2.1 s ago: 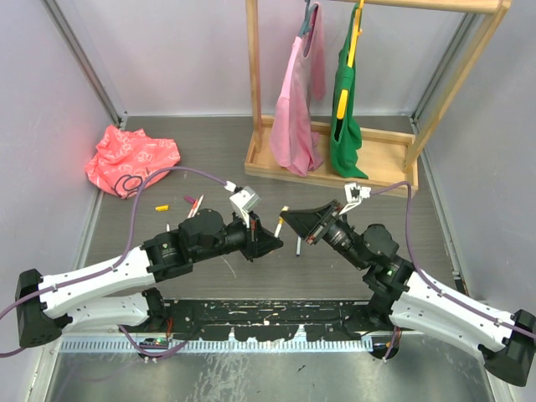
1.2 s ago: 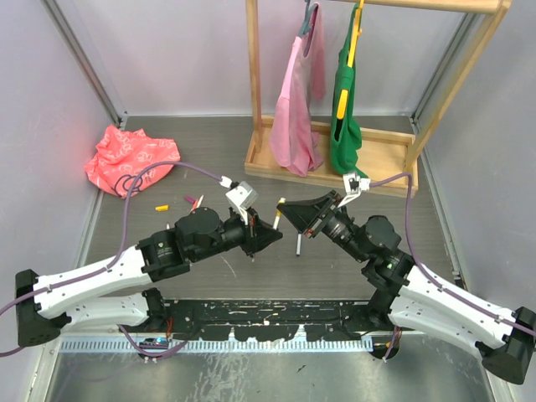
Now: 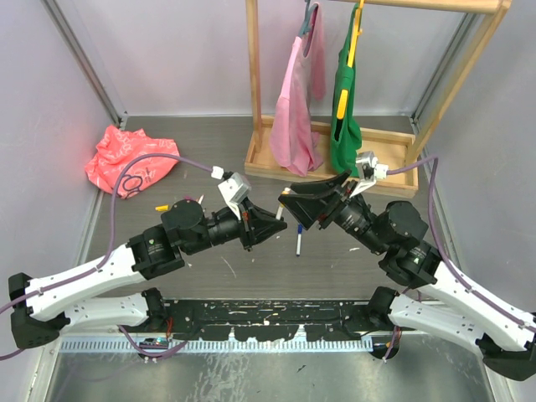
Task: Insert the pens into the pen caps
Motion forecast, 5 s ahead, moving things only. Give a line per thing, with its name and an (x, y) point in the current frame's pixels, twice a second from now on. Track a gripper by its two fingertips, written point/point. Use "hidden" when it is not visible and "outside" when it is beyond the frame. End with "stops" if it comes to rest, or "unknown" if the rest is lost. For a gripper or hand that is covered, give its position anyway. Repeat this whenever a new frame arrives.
white pen with yellow cap: (280, 212) (281, 214) (281, 214) (277, 224) (270, 238) (261, 248) (274, 237) (279, 231) (274, 216) (270, 209) (263, 216)
robot's left gripper: (284, 221)/(285, 222) (285, 223)/(286, 224) (284, 221)/(285, 222) (280, 228)/(281, 229) (270, 245)/(271, 246) (260, 255)/(261, 257) (276, 243)/(276, 244) (283, 236)/(284, 238) (278, 216)/(279, 217) (277, 225)/(278, 226) (261, 227)/(262, 228)
robot's right gripper: (279, 195)/(290, 184) (276, 190)/(281, 185) (275, 191)/(278, 188) (269, 204)/(272, 201) (264, 223)/(267, 221) (258, 233)/(261, 232) (269, 217)/(273, 215) (277, 210)/(282, 207) (292, 225)/(301, 215) (289, 229)/(298, 220) (297, 234)/(311, 230)

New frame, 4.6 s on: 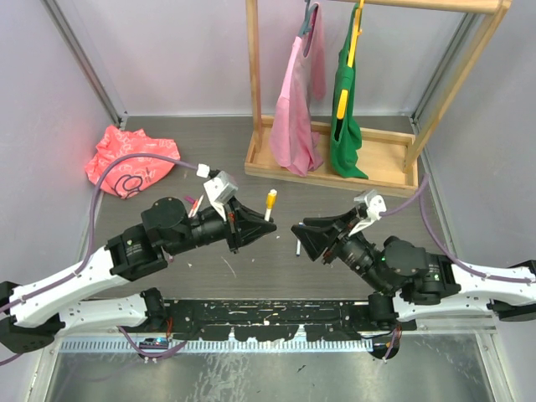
white pen with yellow cap: (269, 210) (261, 219) (268, 231) (282, 236) (289, 238) stops
robot's left gripper: (273, 222)/(274, 223) (260, 231)/(261, 232) (264, 243)/(266, 244) (279, 248)/(281, 248) (287, 246)/(289, 246) (286, 245)/(291, 245) (288, 244)/(289, 244) (288, 244)/(290, 244) (284, 232)/(289, 232) (236, 208)/(241, 207) (185, 215)/(191, 212)
robot's right gripper: (290, 226)/(301, 219) (301, 230)/(315, 228) (317, 230)/(334, 232) (318, 235)/(340, 240) stops

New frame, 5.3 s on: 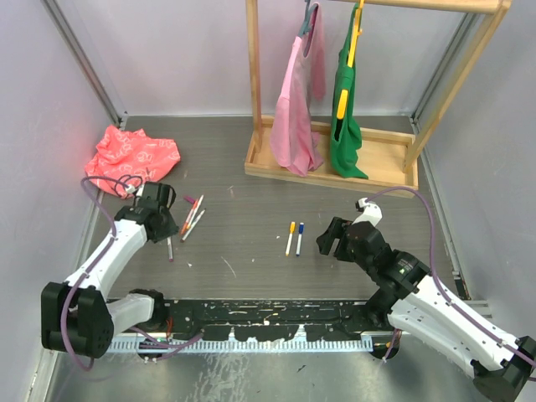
white pen with magenta end: (169, 243) (169, 243) (170, 241) (164, 219) (210, 214) (240, 220) (260, 228) (280, 236) (293, 241) (301, 247) (306, 252)
robot's left gripper: (164, 236)/(171, 232) (163, 240)/(170, 236) (167, 241)/(170, 239) (161, 226)/(162, 225) (207, 209)/(208, 208) (268, 230)/(269, 231) (282, 233)/(283, 233) (283, 232)/(286, 233) (246, 211)/(258, 213) (193, 206)/(204, 201) (183, 205)/(193, 199)
robot's right gripper: (318, 240)/(340, 244) (317, 241)/(339, 245) (317, 240)/(339, 244) (318, 239)/(340, 243) (306, 232)/(327, 234) (289, 220)/(302, 223) (283, 218)/(292, 221) (282, 224)/(284, 224) (295, 230)/(297, 231) (300, 237)/(303, 238) (304, 242)/(307, 242)

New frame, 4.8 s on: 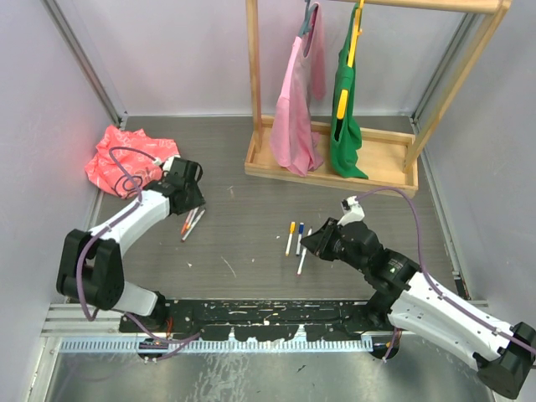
white pen with magenta end: (305, 251) (308, 254) (312, 255) (315, 255) (316, 254) (318, 254) (318, 254) (318, 254) (316, 252) (312, 249) (296, 241)
magenta pen cap: hidden hidden (190, 200) (190, 200) (207, 208) (225, 215) (256, 244) hidden hidden (267, 264) (267, 264)
robot's left gripper: (187, 207)/(198, 202) (182, 205)/(191, 199) (181, 203)/(189, 197) (186, 198)/(188, 197) (185, 180)/(187, 179) (221, 202)/(223, 201) (264, 242)/(266, 242) (271, 258)/(273, 259) (267, 259)/(271, 264) (267, 242)/(275, 249) (271, 239)/(282, 245)
robot's right gripper: (302, 241)/(305, 241) (306, 243)/(309, 244) (309, 244)/(312, 245) (313, 244)/(316, 245) (315, 244)/(318, 245) (316, 243)/(319, 244) (317, 244)/(320, 245) (317, 244)/(320, 245) (317, 244)/(320, 245) (316, 242)/(319, 243) (291, 228)/(293, 229)

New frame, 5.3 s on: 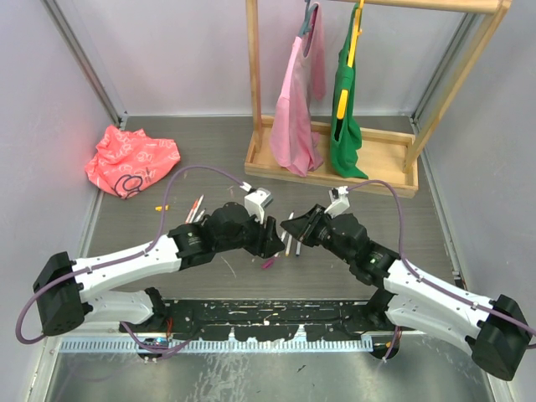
white pen with magenta end: (284, 235) (280, 235) (275, 235) (252, 236) (230, 237) (207, 239) (199, 240) (196, 240) (196, 240) (208, 241) (237, 241)
magenta pen cap: (267, 264) (267, 264) (267, 264) hidden hidden hidden hidden hidden hidden (255, 247) (265, 232)
robot's left gripper: (273, 239)/(284, 245) (277, 234)/(284, 237) (281, 236)/(282, 236) (248, 230)/(250, 231) (218, 233)/(220, 233) (208, 237)/(210, 237) (204, 239)/(206, 239) (201, 239)/(202, 239) (201, 239)/(202, 239) (209, 240)/(211, 240) (242, 245)/(243, 245)
robot's right gripper: (282, 224)/(285, 224) (275, 223)/(277, 224) (275, 224)/(279, 225) (274, 237)/(287, 228) (259, 264)/(265, 239) (267, 275)/(262, 257) (264, 271)/(260, 257) (268, 269)/(265, 259) (264, 263)/(264, 260) (256, 251)/(257, 249) (264, 234)/(266, 233)

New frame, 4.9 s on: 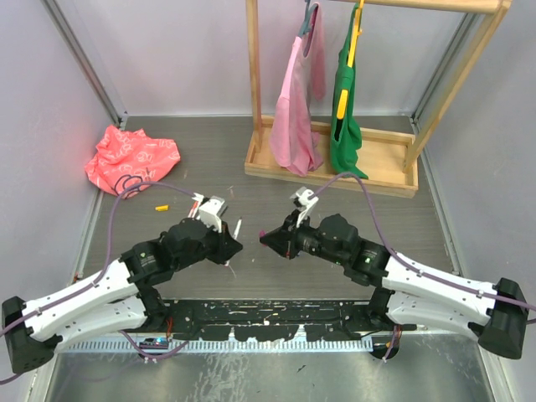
white pen with magenta end: (234, 241) (254, 241) (256, 243) (258, 244) (258, 244) (257, 242) (255, 240) (255, 236) (256, 233) (258, 234) (260, 234)
magenta pen cap: (262, 235) (280, 216) (279, 215) (276, 214) (273, 215) (269, 217) (264, 219) (264, 216) (265, 212) (268, 214) (270, 214)
robot's left gripper: (238, 244)/(240, 245) (260, 245)/(261, 246) (264, 250)/(265, 251) (264, 251)/(265, 252) (265, 249)/(266, 251) (264, 248)/(265, 250) (261, 243)/(263, 244) (257, 227)/(259, 228) (263, 235)/(265, 236) (266, 239)/(267, 240) (267, 239)/(268, 241)
robot's right gripper: (262, 237)/(264, 235) (280, 215)/(282, 215) (281, 207)/(282, 207) (278, 210)/(279, 209) (275, 212)/(276, 212) (271, 216)/(272, 215) (264, 218)/(265, 218) (262, 220)/(266, 218) (281, 204)/(288, 202) (273, 201)/(282, 200) (274, 201)/(282, 199)

